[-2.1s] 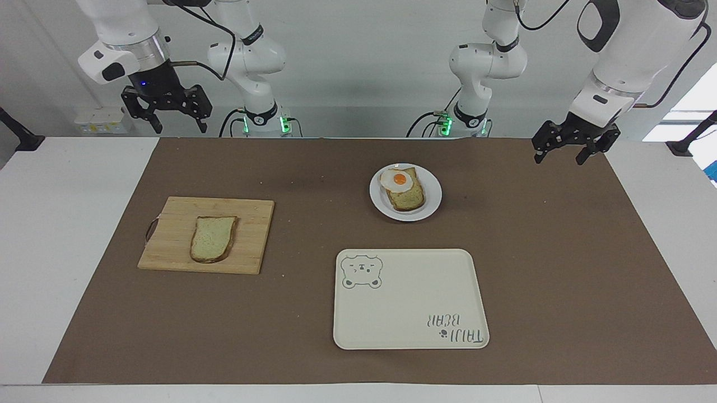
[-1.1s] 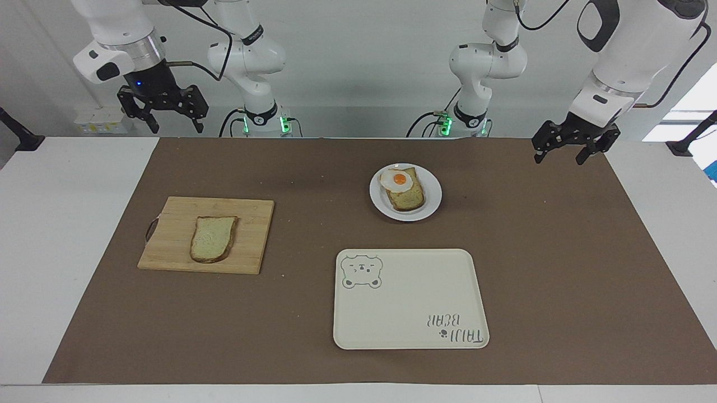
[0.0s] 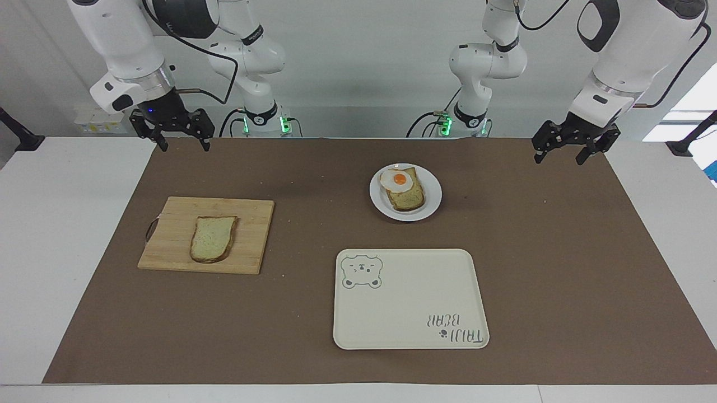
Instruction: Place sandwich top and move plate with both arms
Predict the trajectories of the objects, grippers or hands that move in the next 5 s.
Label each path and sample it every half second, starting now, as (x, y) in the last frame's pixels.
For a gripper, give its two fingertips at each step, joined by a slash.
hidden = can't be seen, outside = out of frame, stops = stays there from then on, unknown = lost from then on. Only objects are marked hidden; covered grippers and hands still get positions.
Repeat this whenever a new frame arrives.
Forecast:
plain bread slice: (213, 238) (213, 238) (213, 238) (213, 238) (213, 238) (213, 238) (214, 238) (214, 238) (216, 234) (220, 225) (251, 205)
robot's right gripper: (167, 148)/(206, 148) (179, 177)/(216, 176) (173, 222)/(208, 219) (176, 244)/(207, 239) (177, 249)/(207, 242) (183, 247)/(211, 241) (194, 248)/(205, 245) (196, 247)/(201, 246) (197, 247)/(201, 246) (201, 235)/(204, 234) (230, 211)/(233, 210)

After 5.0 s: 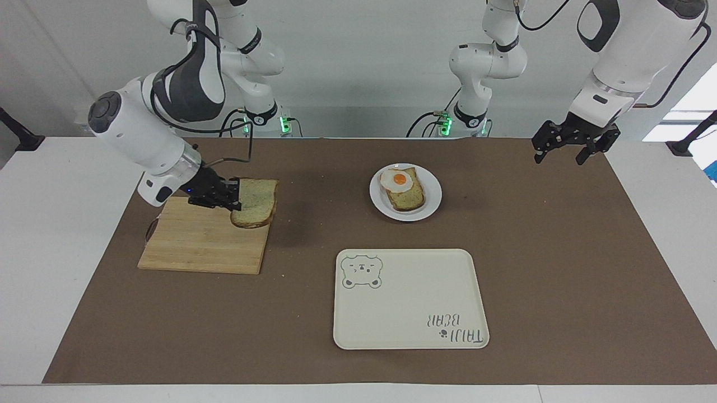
plain bread slice: (254, 203) (303, 188) (350, 177) (388, 176) (409, 180) (410, 183) (407, 186) stops
robot's left gripper: (540, 160)/(578, 160) (540, 160)/(578, 160) (540, 160)/(578, 160) (540, 160)/(578, 160) (540, 160)/(578, 160) (540, 160)/(578, 160) (544, 157)/(583, 157) (511, 165)/(543, 168) (479, 175)/(505, 182) (458, 183)/(478, 194) (430, 185)/(447, 195)
robot's right gripper: (233, 210)/(237, 209) (287, 194)/(291, 193) (331, 180)/(335, 180) (372, 181)/(376, 180) (396, 185)/(399, 184) (397, 187)/(400, 186) (391, 192)/(394, 192) (383, 196)/(397, 192) (342, 200)/(374, 195) (300, 189)/(336, 188) (260, 168)/(299, 170)

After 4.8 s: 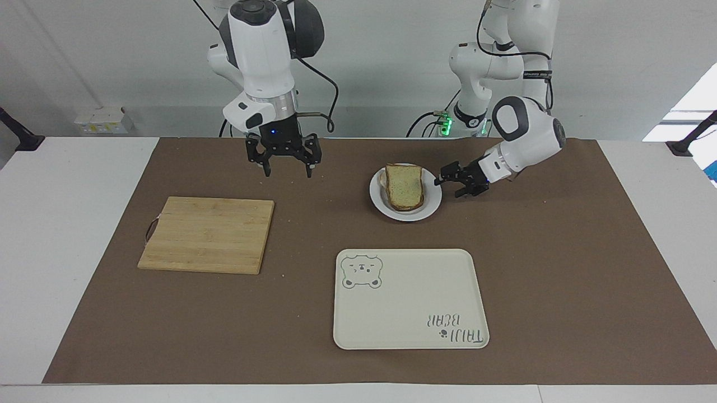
plain bread slice: (404, 186) (404, 186) (405, 186) (407, 186) (413, 185) (424, 193) (431, 219) (429, 249) (416, 271) (410, 284) (410, 284)
white round plate: (406, 193) (406, 193) (406, 193) (407, 193) (413, 194) (425, 203) (433, 229) (432, 258) (418, 280) (411, 292) (411, 292)
bread slice with fried egg: (404, 189) (404, 189) (405, 189) (406, 190) (411, 190) (422, 199) (430, 225) (428, 255) (415, 277) (409, 289) (409, 289)
robot's left gripper: (436, 185)/(455, 196) (429, 186)/(441, 194) (421, 189)/(430, 195) (424, 194)/(425, 195) (433, 196)/(434, 196) (445, 201)/(446, 202) (460, 226)/(461, 227) (462, 254)/(463, 254) (443, 279)/(444, 280) (438, 284)/(447, 286) (465, 272)/(487, 274)
robot's right gripper: (269, 174)/(307, 175) (246, 158)/(285, 161) (200, 136)/(239, 142) (154, 130)/(194, 135) (153, 126)/(193, 130) (160, 125)/(200, 128) (163, 127)/(203, 129) stops

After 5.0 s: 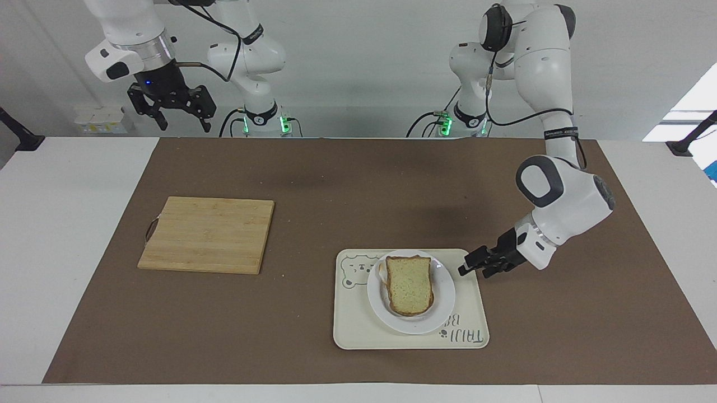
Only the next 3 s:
robot's left gripper: (463, 273)/(485, 275) (494, 241)/(525, 240) (549, 201)/(585, 200) (560, 168)/(597, 169) (560, 165)/(597, 165) stops

